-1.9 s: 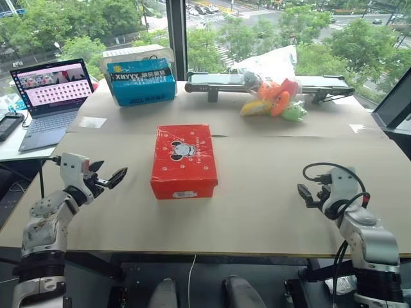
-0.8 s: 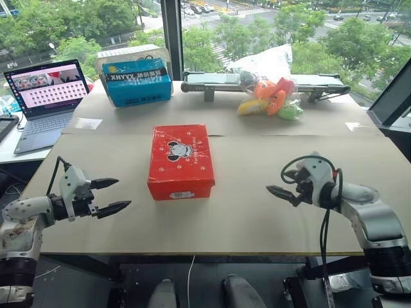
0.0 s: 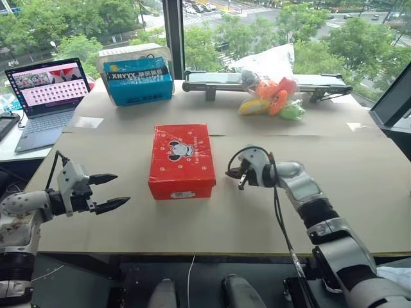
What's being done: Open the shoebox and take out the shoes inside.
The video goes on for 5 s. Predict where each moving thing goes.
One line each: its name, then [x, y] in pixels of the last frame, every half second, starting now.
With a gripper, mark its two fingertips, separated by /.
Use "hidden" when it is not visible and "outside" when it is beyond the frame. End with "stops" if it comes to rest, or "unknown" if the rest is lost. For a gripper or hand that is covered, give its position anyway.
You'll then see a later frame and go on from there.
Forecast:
red shoebox with hinged lid: [182, 162] [177, 159] [172, 154] [161, 148] [146, 163] [146, 163] [146, 163] [146, 163] [148, 164] stops
left gripper: [118, 176]/[131, 198] [117, 178]/[130, 200] [109, 183]/[122, 206] [90, 196]/[105, 220] [90, 198]/[106, 224] [80, 158]/[99, 184] [97, 160]/[114, 185] [101, 162]/[118, 187] [105, 159]/[121, 184] stops
right gripper: [225, 173]/[234, 167] [208, 162]/[214, 157] [181, 142]/[186, 137] [131, 132]/[138, 128] [122, 148]/[129, 142] [171, 137]/[172, 131] [166, 153]/[170, 145] [163, 169]/[164, 152] [168, 176]/[169, 158] [171, 175]/[172, 159] [175, 173]/[175, 160]

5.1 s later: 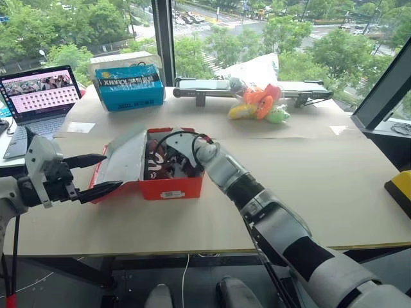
brown shoe with white markings: [186, 162] [185, 160] [183, 150] [185, 147] [193, 98] [250, 142] [256, 153] stops
left gripper: [107, 157]/[123, 182] [110, 157]/[126, 182] [113, 156]/[128, 180] [115, 155]/[130, 179] [117, 153]/[132, 177] [121, 148]/[137, 172] [123, 148]/[137, 171] [116, 159]/[132, 182] [109, 156]/[125, 178] [110, 160]/[126, 183] [112, 161]/[127, 183]
right gripper: [175, 173]/[175, 160] [177, 164]/[176, 158] [175, 152]/[176, 146] [184, 147]/[186, 141] [193, 103]/[194, 95] [249, 148]/[251, 140] [256, 152]/[260, 144] [247, 126]/[268, 114] [178, 149]/[185, 144] [157, 160]/[161, 153] [152, 163]/[156, 149]

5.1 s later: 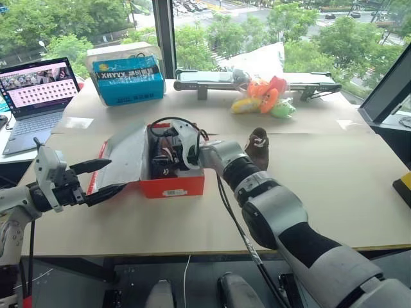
red shoebox with hinged lid: [150, 161] [152, 160] [150, 161] [167, 153] [189, 142] [215, 130] [217, 131] [218, 132] [209, 131] [204, 130] [204, 129]
brown shoe with white markings: [256, 153] [255, 154] [253, 154] [256, 154] [259, 154] [262, 154] [267, 154] [268, 154] [260, 152] [254, 153] [252, 154]
brown shoe with white markings: [162, 158] [164, 156] [162, 155] [192, 142] [228, 126] [263, 114] [290, 88] [317, 89] [306, 145] [285, 156] [289, 158]
left gripper: [112, 161]/[127, 184] [112, 159]/[128, 183] [112, 157]/[128, 180] [114, 156]/[130, 180] [118, 156]/[133, 179] [121, 157]/[136, 180] [124, 156]/[137, 179] [126, 156]/[140, 179] [130, 156]/[143, 179] [132, 157]/[144, 180] [127, 159]/[143, 176]
right gripper: [151, 163]/[155, 148] [156, 160]/[157, 148] [161, 157]/[161, 150] [189, 143]/[191, 137] [225, 126]/[228, 121] [261, 114]/[265, 109] [290, 89]/[293, 83] [315, 93]/[319, 87] [298, 152]/[305, 145] [269, 155]/[283, 147] [255, 155]/[276, 147]

